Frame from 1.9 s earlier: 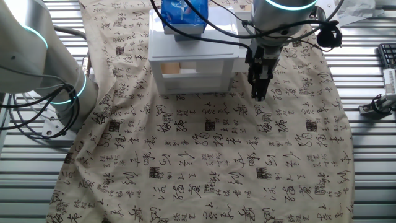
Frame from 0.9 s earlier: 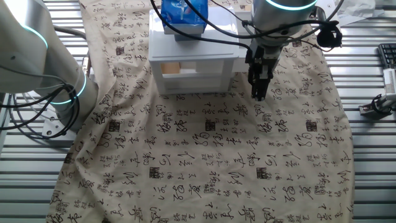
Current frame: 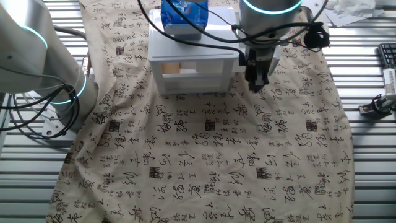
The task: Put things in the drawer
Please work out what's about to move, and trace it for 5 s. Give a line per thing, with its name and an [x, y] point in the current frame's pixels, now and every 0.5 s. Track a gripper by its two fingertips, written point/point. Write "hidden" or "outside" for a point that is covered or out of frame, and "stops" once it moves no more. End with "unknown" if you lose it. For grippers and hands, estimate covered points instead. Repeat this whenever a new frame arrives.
gripper: [252, 72]/[253, 90] [252, 81]/[252, 82] [253, 81]/[253, 81] [253, 81]/[253, 81] [253, 77]/[253, 77] [253, 69]/[253, 69] [259, 60]/[259, 60] [270, 50]/[270, 50] stops

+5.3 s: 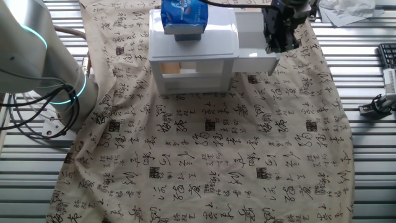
gripper: [269, 50]/[269, 50] [268, 40]/[268, 40] [262, 20]/[262, 20] [260, 5]/[260, 5] outside outside outside outside [250, 2]/[250, 2] stops

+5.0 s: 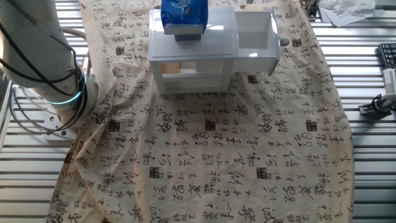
gripper: [249, 2]/[249, 2] [249, 2]/[249, 2] [249, 2]/[249, 2] [252, 0]/[252, 0] [254, 1]/[254, 1] [255, 5]/[255, 5] [255, 9]/[255, 9] [256, 9]/[256, 9] [255, 9]/[256, 10] [254, 2]/[256, 16] outside/[257, 21]

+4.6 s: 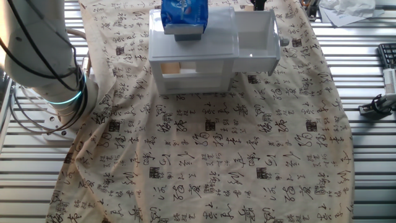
wooden block: [254, 14] [254, 14] [254, 14] [254, 14] [254, 14] [255, 9] [256, 5] [257, 1] hidden hidden hidden
gripper: [254, 2]/[256, 16] outside/[257, 21] [254, 3]/[256, 24] [254, 6]/[255, 24] [255, 9]/[256, 21] [258, 0]/[259, 13] outside outside outside outside outside

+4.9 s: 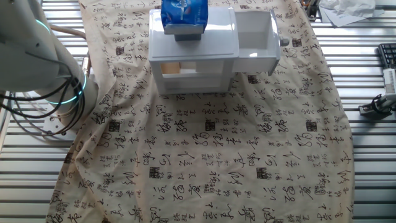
wooden block: hidden hidden hidden hidden hidden hidden [259, 2] [258, 8] [257, 15] [257, 21] [257, 28]
gripper: outside outside outside outside outside outside outside outside/[264, 13] [259, 5]/[262, 22] [259, 10]/[261, 27] [259, 17]/[262, 34]

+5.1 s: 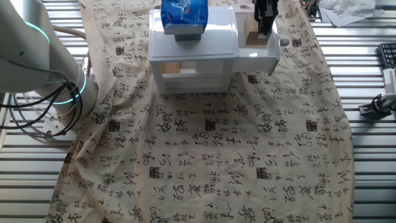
wooden block: [257, 29] [257, 33] [254, 36] [252, 38] [250, 38] [249, 39] [247, 40] [246, 40] [246, 40] [246, 40] [248, 44]
gripper: [259, 18]/[262, 35] [259, 23]/[261, 39] [257, 25]/[259, 42] [254, 27]/[256, 43] [252, 28]/[254, 45] [249, 29]/[251, 45] stops

